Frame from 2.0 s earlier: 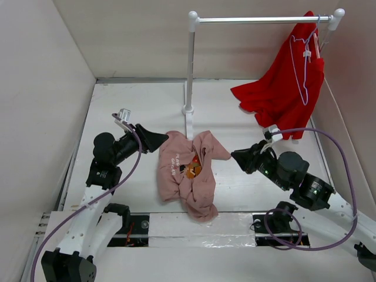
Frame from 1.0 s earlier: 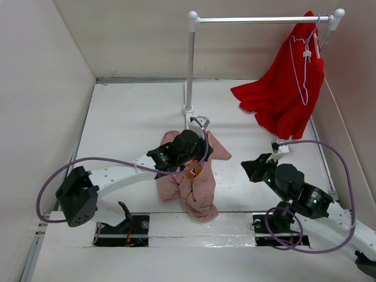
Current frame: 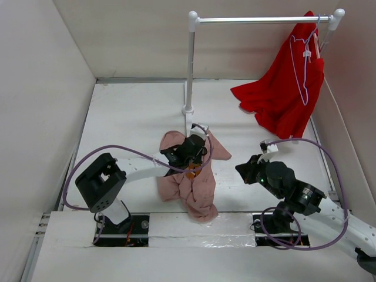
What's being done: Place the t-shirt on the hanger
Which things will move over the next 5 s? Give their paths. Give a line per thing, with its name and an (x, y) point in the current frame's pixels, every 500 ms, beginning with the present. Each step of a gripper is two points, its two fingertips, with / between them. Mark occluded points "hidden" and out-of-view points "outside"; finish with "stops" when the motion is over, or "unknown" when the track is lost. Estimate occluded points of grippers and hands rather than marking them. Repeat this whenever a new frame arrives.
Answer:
robot's left gripper: (199, 152)/(200, 152) (197, 148)/(202, 150) (204, 147)/(204, 147) (200, 144)/(200, 144) (196, 141)/(196, 141) (189, 139)/(189, 139) (170, 127)/(170, 127) (189, 135)/(189, 135) (197, 136)/(197, 136) (199, 138)/(199, 138) (200, 139)/(200, 139)
robot's right gripper: (236, 165)/(236, 165) (232, 166)/(232, 166) (214, 174)/(221, 171) (197, 183)/(200, 182) (192, 183)/(201, 177) (196, 182)/(196, 182) (214, 160)/(214, 160) (232, 165)/(232, 165) (214, 155)/(218, 154) (205, 145)/(214, 141) (207, 142)/(207, 142)

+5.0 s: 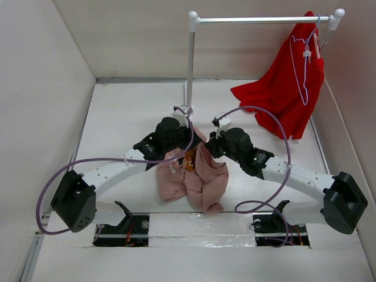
pink printed t-shirt: (193, 169) (196, 169) (197, 169) (197, 169) (198, 163) (199, 167) stops
robot's left gripper: (200, 139)/(200, 139) (194, 137)/(202, 138) (194, 143)/(200, 144) (188, 141)/(188, 141) (199, 106)/(199, 106) (213, 140)/(215, 141) (215, 143)/(220, 145) (223, 137)/(226, 139) (221, 135)/(226, 138) (218, 134)/(218, 134) (217, 138)/(217, 138)
robot's right gripper: (206, 143)/(207, 143) (216, 132)/(216, 132) (219, 131)/(219, 131) (221, 132)/(221, 132) (228, 131)/(228, 131) (231, 136)/(231, 136) (234, 134)/(234, 134) (235, 136)/(235, 136) (237, 136)/(237, 136) (236, 136)/(236, 136) (232, 132)/(232, 132)

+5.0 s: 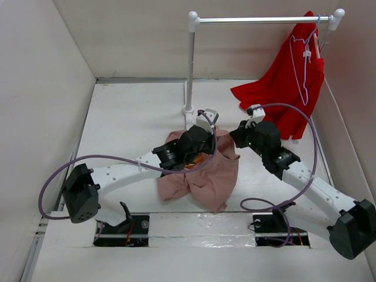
light blue wire hanger: (302, 61) (302, 61) (302, 61) (302, 61) (302, 61) (306, 61) (312, 50) (296, 77) (274, 116) (258, 151) (252, 151)
robot's left gripper: (216, 138)/(216, 138) (219, 140)/(219, 140) (222, 142)/(222, 142) (217, 146)/(217, 146) (218, 147)/(218, 147) (218, 147)/(218, 147) (218, 146)/(218, 146) (216, 144)/(216, 144) (212, 132)/(212, 132) (212, 115)/(212, 115) (212, 116)/(212, 116)
robot's right gripper: (232, 131)/(232, 131) (235, 130)/(249, 128) (289, 71)/(293, 71) (300, 68)/(311, 70) (302, 69)/(309, 71) (305, 71)/(305, 71) (311, 59)/(311, 59) (288, 82)/(288, 82) (269, 132)/(269, 132) (265, 167)/(265, 167) (261, 167)/(261, 167)

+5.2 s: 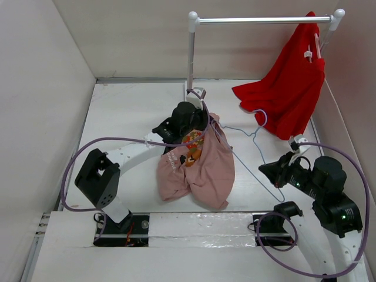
pink printed t-shirt: (199, 163) (198, 163) (197, 160) (195, 154) (192, 147) (197, 142) (201, 141) (200, 142) (200, 144) (199, 143) (196, 146)
light blue wire hanger: (250, 150) (244, 146) (232, 135) (213, 124) (201, 115) (211, 113) (220, 115) (220, 117) (218, 118) (212, 118) (202, 118)
robot's left gripper: (210, 117)/(210, 117) (215, 121)/(215, 121) (212, 119)/(212, 119) (209, 118)/(209, 118) (207, 120)/(207, 120) (196, 115)/(207, 118) (200, 93)/(213, 92) (211, 97)/(221, 92) (219, 98)/(221, 97) (214, 103)/(214, 103) (205, 105)/(206, 105)
robot's right gripper: (259, 165)/(259, 165) (252, 158)/(252, 158) (237, 149)/(237, 149) (216, 141)/(216, 141) (206, 126)/(207, 126) (222, 125)/(223, 125) (232, 130)/(232, 130) (229, 132)/(229, 132) (221, 133)/(221, 133) (214, 140)/(221, 135) (226, 140)/(232, 136)

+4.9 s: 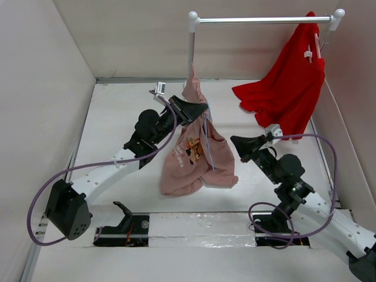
pink printed t-shirt: (196, 146) (195, 146) (193, 144) (188, 139) (186, 137) (184, 136) (185, 150) (184, 157) stops
light blue wire hanger: (203, 118) (199, 118) (195, 113) (191, 102) (189, 97) (185, 99) (184, 119) (184, 127) stops
robot's left gripper: (205, 105)/(206, 105) (201, 105)/(201, 105) (197, 97)/(197, 97) (190, 84)/(190, 84) (187, 77)/(187, 76) (184, 72)/(184, 72) (186, 105)/(186, 105) (185, 116)/(185, 116) (186, 118)/(186, 118) stops
robot's right gripper: (230, 136)/(230, 136) (217, 151)/(226, 144) (214, 156)/(214, 156) (216, 164)/(216, 164) (209, 170)/(209, 170) (210, 170)/(210, 170) (193, 163)/(193, 163) (201, 180)/(211, 171) (190, 171)/(198, 165) (191, 160)/(195, 158) (190, 161)/(190, 160)

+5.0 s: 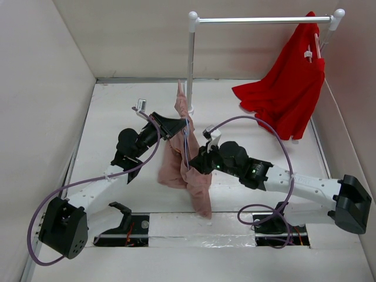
pink printed t-shirt: (184, 158) (185, 157) (187, 158) (186, 159) (186, 161) (186, 161) (185, 161) (188, 161) (197, 161) (203, 164) (204, 165)
light blue wire hanger: (185, 129) (184, 128) (187, 129) (186, 132) (184, 135) (183, 136) (182, 136) (188, 136) (205, 136) (212, 141) (213, 142)
robot's left gripper: (187, 120)/(187, 120) (186, 123)/(187, 123) (189, 123)/(189, 123) (183, 126)/(183, 126) (184, 129)/(184, 129) (184, 129)/(184, 129) (183, 129)/(183, 128) (183, 129)/(183, 128) (171, 117)/(178, 112) (171, 109)/(180, 105) (179, 101)/(180, 100)
robot's right gripper: (189, 161)/(191, 160) (194, 142)/(194, 142) (195, 128)/(195, 128) (187, 146)/(187, 146) (183, 152)/(193, 146) (190, 163)/(197, 157) (183, 165)/(192, 158) (190, 157)/(191, 157) (213, 153)/(214, 153) (222, 159)/(222, 158) (222, 160)/(222, 160)

